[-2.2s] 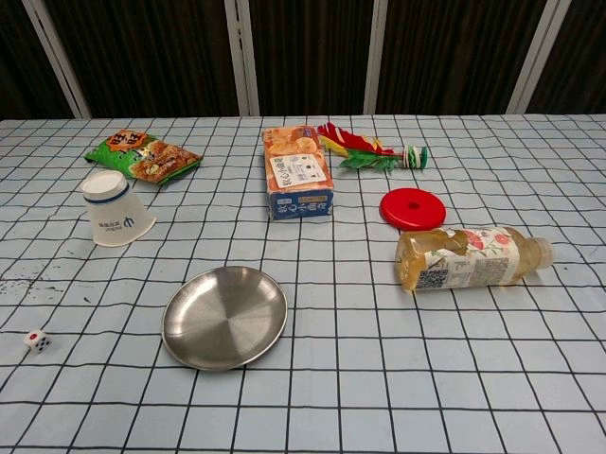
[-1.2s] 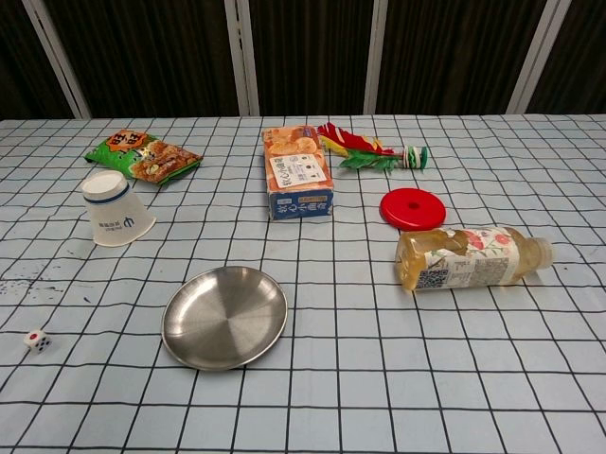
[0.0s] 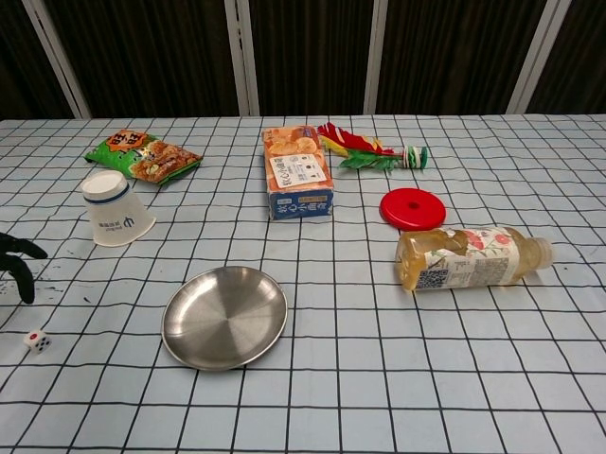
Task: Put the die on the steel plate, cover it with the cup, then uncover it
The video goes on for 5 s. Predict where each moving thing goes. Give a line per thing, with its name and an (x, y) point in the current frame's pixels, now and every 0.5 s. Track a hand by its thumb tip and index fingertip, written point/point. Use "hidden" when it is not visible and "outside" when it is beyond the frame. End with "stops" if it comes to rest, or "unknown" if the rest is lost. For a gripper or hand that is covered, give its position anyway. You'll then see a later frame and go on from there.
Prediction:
small white die: (37, 340) (37, 340) (37, 340) (35, 343) (43, 330) (99, 304) (192, 295) (223, 309) (228, 319) stops
silver robot hand with orange thumb: (0, 344)/(28, 301) (18, 353)/(53, 311) (25, 355)/(48, 326) (29, 355)/(43, 332) (39, 341)/(50, 319) (95, 314)/(104, 292) (189, 306)/(197, 284) (220, 320)/(228, 299) (223, 330)/(235, 312) (174, 271)/(209, 194) (117, 216)/(146, 119)

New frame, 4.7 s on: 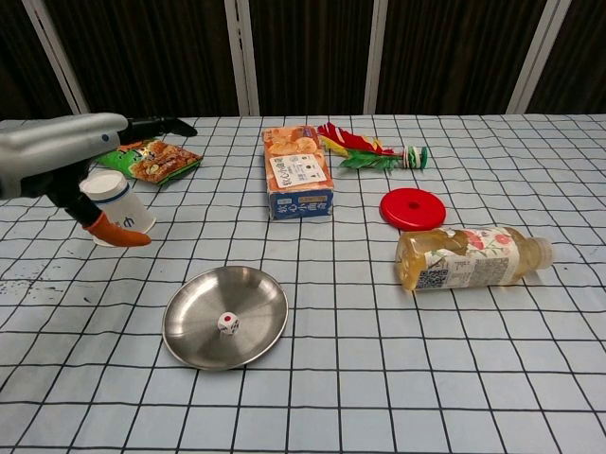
white paper cup: (116, 209) (116, 209) (116, 209) (115, 209) (113, 209) (117, 200) (165, 205) (211, 252) (230, 290) (233, 298) (231, 299)
silver robot hand with orange thumb: (149, 240)/(195, 132) (97, 200)/(114, 110) (110, 206)/(140, 142) (109, 214)/(130, 175) (109, 212)/(125, 182) (111, 201)/(127, 171) (156, 206)/(178, 173) (200, 254)/(231, 219) (220, 293)/(252, 260) (226, 312)/(273, 261) (202, 312)/(271, 233)

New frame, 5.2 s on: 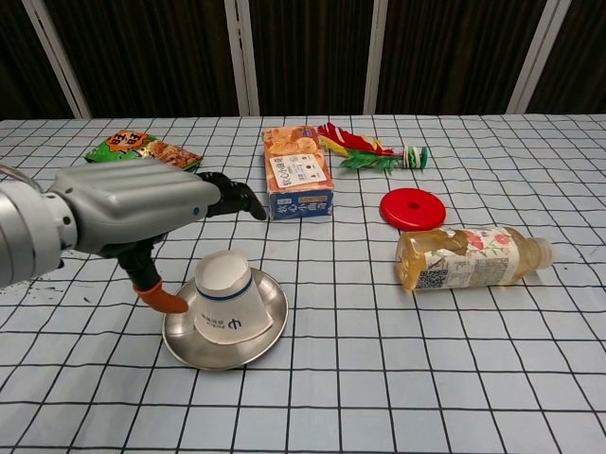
white paper cup: (231, 299) (231, 299) (231, 299) (230, 296) (228, 290) (228, 284) (231, 288) (230, 320) (228, 328) (224, 303) (225, 304)
round steel plate: (225, 318) (225, 318) (225, 318) (225, 318) (225, 318) (225, 318) (226, 319) (229, 330) (233, 343) (230, 336) (229, 335)
silver robot hand with orange thumb: (187, 307)/(263, 218) (188, 305)/(248, 231) (213, 321)/(265, 257) (216, 312)/(254, 264) (218, 303)/(249, 262) (217, 297)/(247, 257) (221, 303)/(251, 263) (225, 335)/(256, 298) (225, 338)/(255, 302) (221, 316)/(250, 281) (220, 318)/(251, 282)

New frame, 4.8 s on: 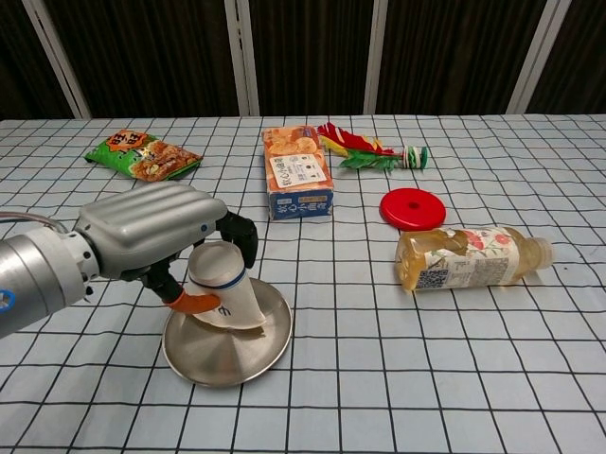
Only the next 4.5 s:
white paper cup: (223, 288) (227, 329) (200, 338) (212, 295) (200, 263) (118, 195) (111, 194) (116, 210) stops
round steel plate: (227, 331) (230, 340) (218, 353) (208, 342) stops
silver robot hand with orange thumb: (219, 302)/(248, 267) (222, 343)/(254, 305) (195, 350)/(229, 315) (210, 310)/(239, 276) (196, 276)/(225, 239) (119, 201)/(140, 171) (114, 196)/(129, 172) (115, 213)/(134, 177) (98, 224)/(138, 138) outside

